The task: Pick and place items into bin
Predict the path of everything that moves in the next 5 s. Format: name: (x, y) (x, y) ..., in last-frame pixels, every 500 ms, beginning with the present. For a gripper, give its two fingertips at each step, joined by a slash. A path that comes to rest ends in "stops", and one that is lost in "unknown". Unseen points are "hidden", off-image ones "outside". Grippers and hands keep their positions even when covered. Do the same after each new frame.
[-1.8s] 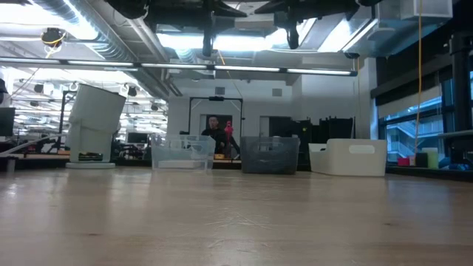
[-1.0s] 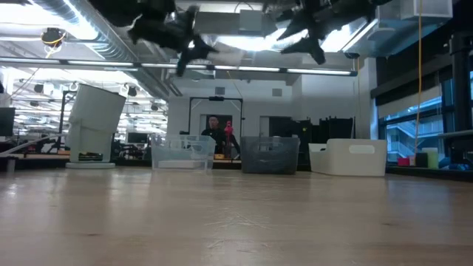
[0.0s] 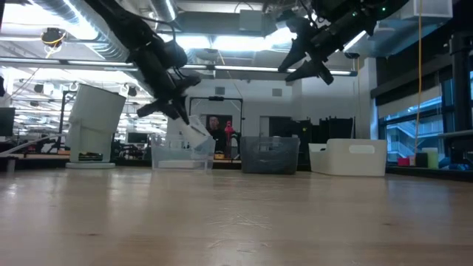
white packet: (192, 131) (186, 135) (184, 138) (182, 152) stops
robot's left gripper: (184, 126)/(186, 124) (181, 128)/(183, 127) (180, 129)/(186, 126) (177, 130)/(184, 127) (185, 124)/(192, 120) (195, 105)/(199, 103) (214, 83)/(214, 83) (210, 93)/(210, 93) (161, 61)/(161, 61) (131, 31)/(131, 31) (114, 24)/(114, 24)
robot's right gripper: (278, 71)/(284, 80) (278, 71)/(284, 80) (278, 71)/(284, 80) (277, 70)/(283, 79) (276, 69)/(282, 79) (277, 70)/(283, 79) (299, 93)/(306, 100) (340, 108)/(349, 113) (401, 102)/(415, 106) outside outside

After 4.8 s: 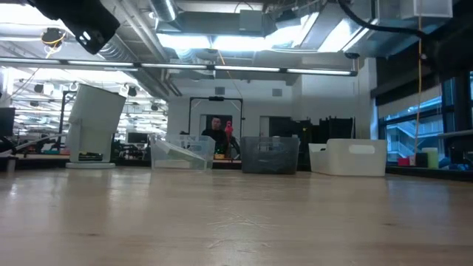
flat gray package: hidden hidden hidden (312, 130) (247, 80) (263, 138) (267, 149) (269, 158) stops
robot's left gripper: (118, 27)/(118, 27) (106, 19)/(106, 19) (102, 18)/(102, 17) (121, 24)/(121, 24) (140, 27)/(140, 26) (147, 35)/(147, 35) (147, 40)/(147, 40) (141, 38)/(141, 38) (131, 28)/(131, 28) (128, 44)/(128, 44) (148, 100)/(150, 89)
robot's right gripper: outside outside outside (319, 143)/(320, 144) (244, 85)/(245, 85) (258, 137)/(260, 137) (258, 142)/(261, 143) (260, 133)/(266, 135) (290, 78)/(295, 81) (370, 79)/(376, 89) (429, 101)/(431, 112)

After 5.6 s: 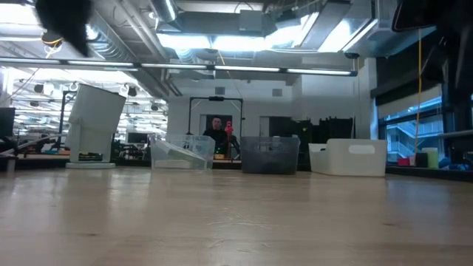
small black item: hidden hidden hidden hidden hidden hidden hidden hidden (294, 71) (297, 61) (304, 50)
robot's left gripper: (91, 58)/(90, 40) outside outside outside outside outside (208, 73)/(213, 66) (289, 59)/(294, 55) (297, 75)/(300, 70) (295, 68)/(299, 57) (307, 52)/(310, 38)
robot's right gripper: (469, 95)/(458, 106) (437, 96)/(429, 105) (411, 94)/(406, 102) (407, 93)/(403, 100) (407, 93)/(403, 101) (407, 93)/(402, 100) (401, 90)/(398, 97) (433, 122)/(434, 126) (365, 98)/(365, 99) (328, 36)/(328, 37) (318, 37)/(324, 34)

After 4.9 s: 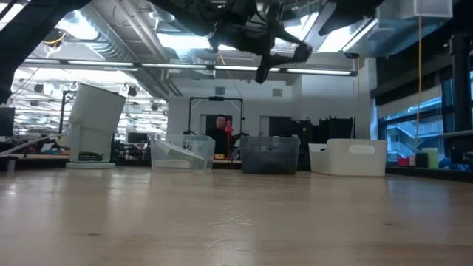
small black item: (302, 53) (310, 38) (311, 21) (313, 16) (313, 14) (313, 14) (313, 13) (316, 16) (323, 38) (329, 93) hidden
robot's left gripper: (302, 60)/(306, 47) (312, 44)/(315, 30) (316, 26)/(316, 10) (317, 20)/(317, 3) (317, 20)/(317, 4) (317, 20)/(317, 4) (316, 23)/(316, 3) (303, 34)/(303, 15) (273, 82)/(278, 68) (269, 100)/(276, 93) (250, 66)/(257, 59)
robot's right gripper: (319, 36)/(323, 34) (316, 38)/(327, 29) (303, 21)/(314, 22) (300, 17)/(311, 15) (303, 21)/(312, 20) (303, 20)/(311, 20) (304, 20)/(312, 19) (306, 23)/(315, 21) (316, 43)/(329, 42) (316, 86)/(329, 90) (335, 150)/(346, 148)

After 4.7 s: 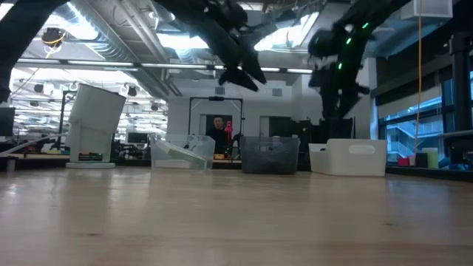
robot's left gripper: (259, 90)/(266, 83) (250, 56)/(259, 49) (253, 52)/(262, 46) (243, 72)/(251, 71) (260, 94)/(264, 93) (221, 61)/(221, 61) (167, 59)/(167, 59) (139, 57)/(139, 57) (125, 46)/(125, 46) (120, 56)/(120, 56) (117, 60)/(117, 60)
robot's right gripper: (324, 118)/(337, 119) (336, 157)/(347, 154) (341, 151)/(352, 147) (323, 78)/(330, 90) (349, 80)/(343, 97) (346, 78)/(346, 79) (329, 53)/(329, 53) (330, 55)/(330, 55) (329, 58)/(329, 58) (332, 64)/(332, 64) (337, 65)/(337, 65)

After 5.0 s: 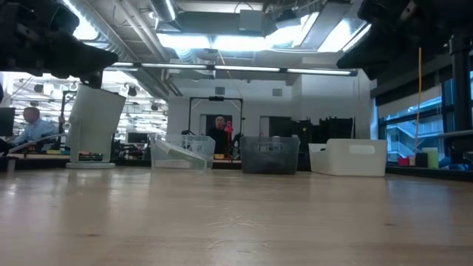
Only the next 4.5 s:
robot's right gripper: (337, 65)/(337, 65) (365, 75)/(365, 75) (387, 32)/(387, 32) (390, 39)/(390, 39) (385, 60)/(383, 60) stops

